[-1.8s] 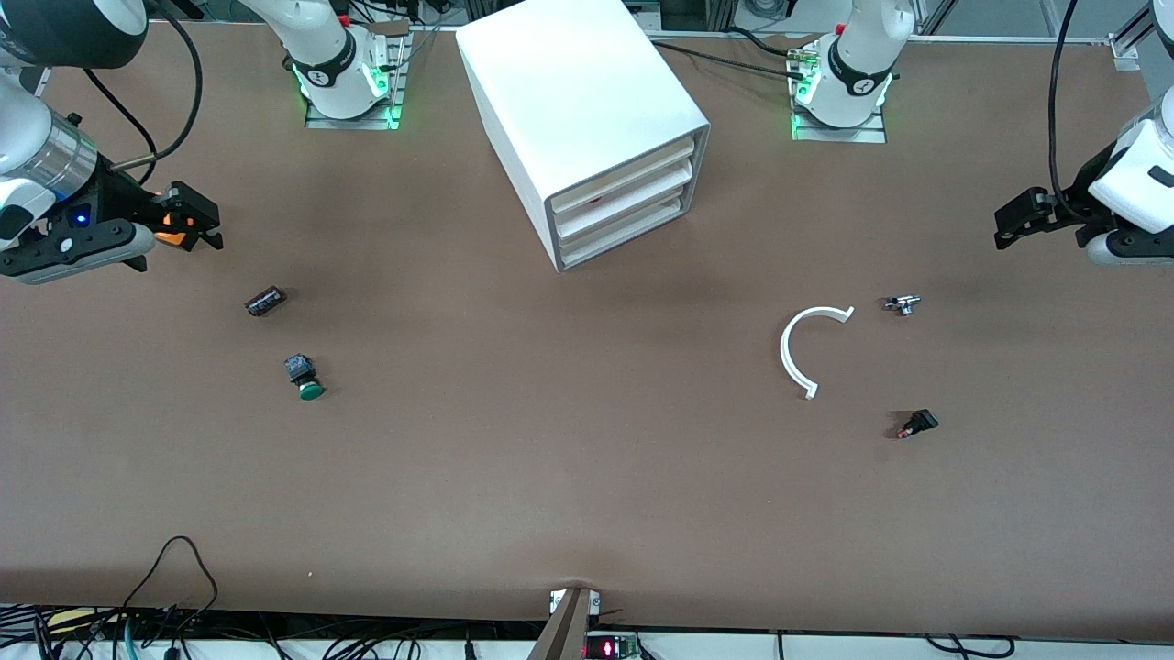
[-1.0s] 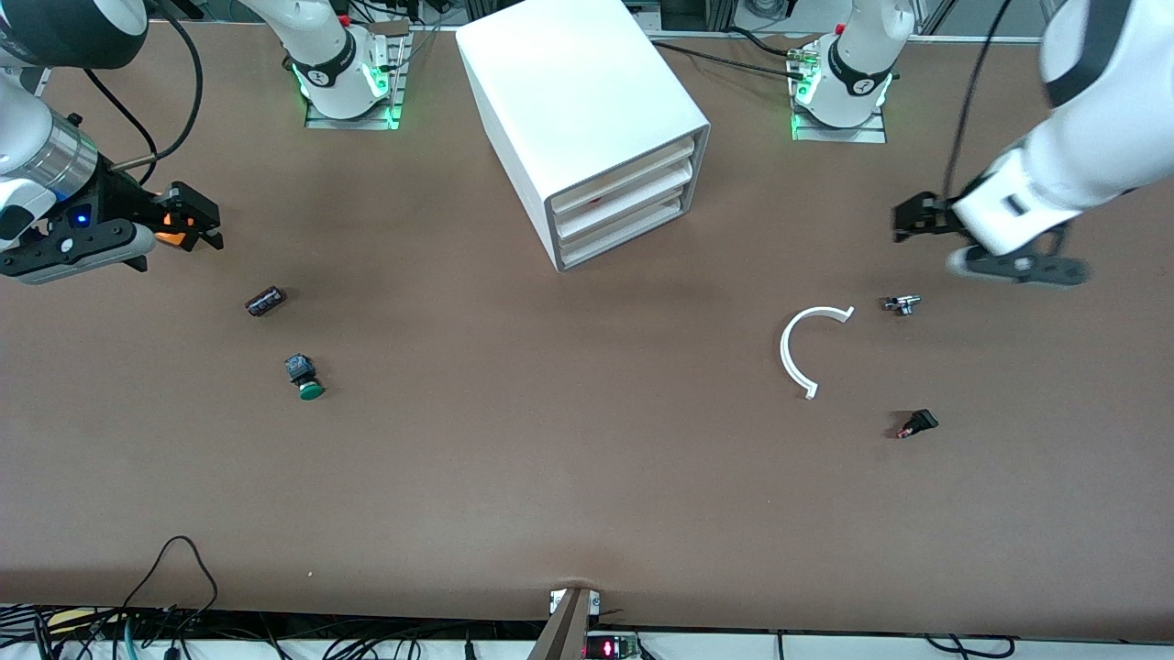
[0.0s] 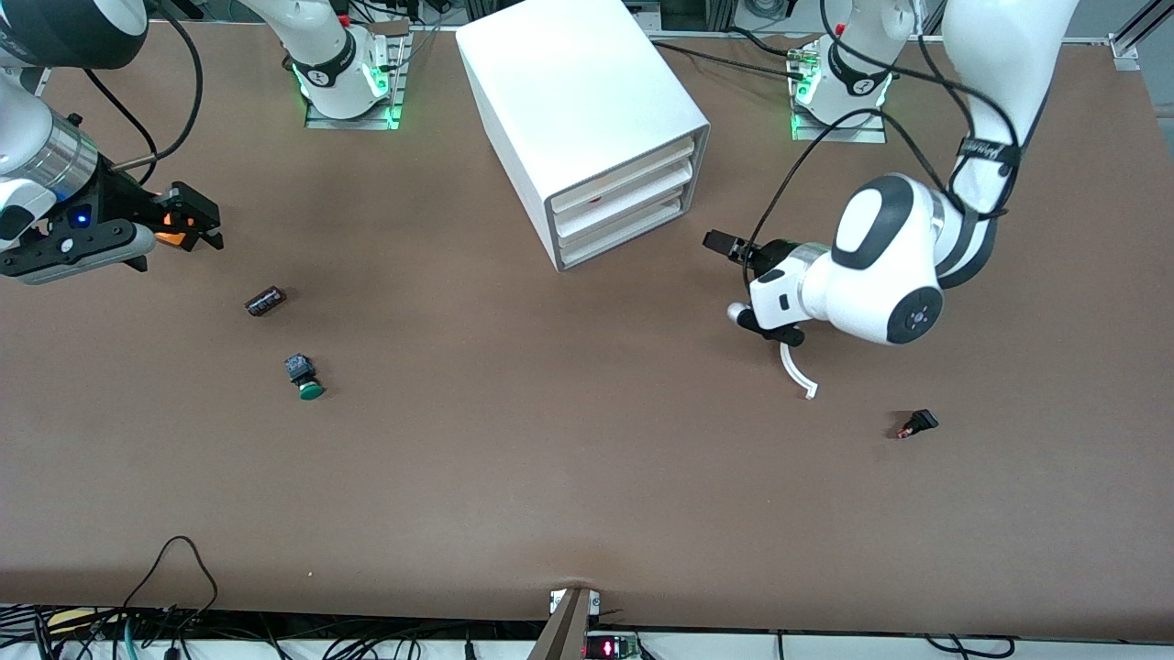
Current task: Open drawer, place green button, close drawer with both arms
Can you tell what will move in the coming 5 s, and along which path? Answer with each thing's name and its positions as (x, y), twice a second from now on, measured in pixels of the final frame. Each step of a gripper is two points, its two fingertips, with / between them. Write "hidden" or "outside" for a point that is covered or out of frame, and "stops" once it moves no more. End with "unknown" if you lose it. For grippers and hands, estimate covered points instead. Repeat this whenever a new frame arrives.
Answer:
white drawer: (600, 191) (600, 191) (600, 191) (600, 191) (600, 191) (600, 192) (601, 193) (606, 202) (621, 224) (627, 234) (629, 236)
robot's left gripper: (706, 239)/(746, 257) (681, 243)/(696, 263) (662, 237)/(666, 251) (636, 219)/(636, 229) (608, 205)/(610, 215) (609, 209)/(610, 212) (613, 214)/(613, 217) (624, 239)/(624, 241) (637, 260)/(637, 263) (644, 271)/(646, 275) (674, 274)/(684, 281)
robot's right gripper: (147, 265)/(216, 245) (147, 265)/(216, 245) (146, 265)/(215, 245) (160, 276)/(227, 256) (180, 290)/(243, 272) (215, 329)/(270, 305) (249, 370)/(296, 345) (273, 376)/(316, 353) (290, 370)/(311, 359) (287, 373)/(306, 362) (334, 362)/(355, 351)

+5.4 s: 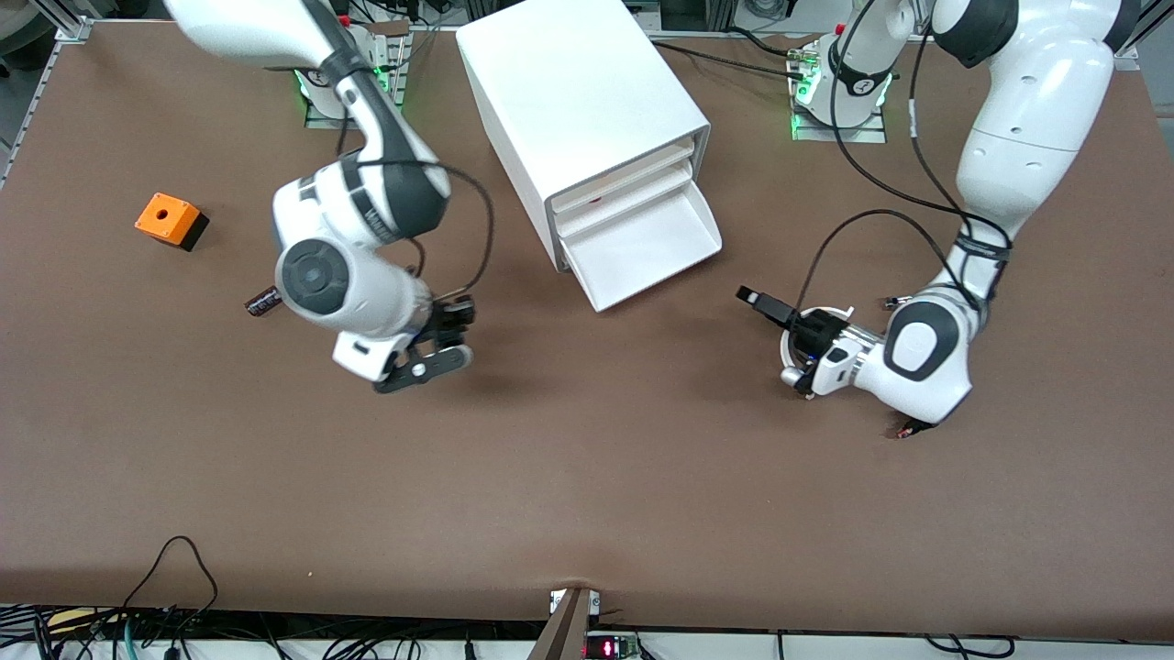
green push button: hidden (609, 293) (623, 275) hidden hidden hidden hidden (612, 242) hidden hidden hidden
white drawer: (629, 236) (629, 236) (629, 236) (629, 236) (629, 236) (626, 232) (623, 226) (615, 214) (608, 203) (604, 197) (600, 192)
robot's left gripper: (738, 291)/(752, 303) (793, 305)/(820, 329) (829, 320)/(870, 346) (782, 318)/(835, 316) (764, 326)/(814, 313) (708, 318)/(753, 298) (652, 311)/(694, 288) (624, 280)/(665, 257) (607, 257)/(649, 236) (597, 240)/(639, 221) (600, 249)/(642, 228)
robot's right gripper: (438, 333)/(461, 326) (563, 292)/(586, 289) (618, 250)/(641, 250) (619, 246)/(640, 248) (618, 247)/(639, 250) (587, 266)/(635, 276) (511, 287)/(571, 288) (368, 295)/(436, 280) (226, 282)/(294, 256) (154, 265)/(221, 234) (131, 270)/(195, 237)

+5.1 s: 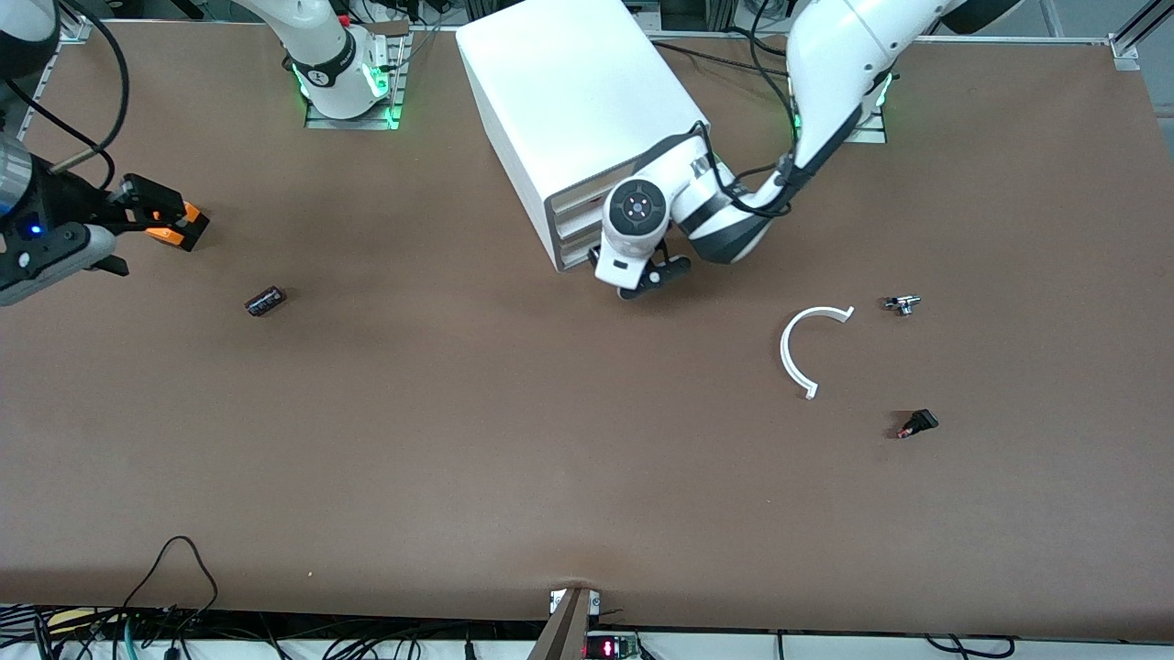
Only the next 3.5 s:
robot's left gripper: (607, 256)/(649, 235) (619, 283)/(665, 259) (614, 281)/(667, 262) (725, 281)/(786, 270) (863, 277)/(927, 273) (959, 251)/(1027, 250) (1005, 240)/(1078, 238) (1015, 234)/(1090, 232)
robot's right gripper: (128, 266)/(191, 234) (130, 228)/(195, 197) (155, 216)/(222, 189) (146, 209)/(215, 184) (143, 209)/(212, 184) (141, 217)/(210, 193) (140, 250)/(210, 226) (140, 257)/(209, 234)

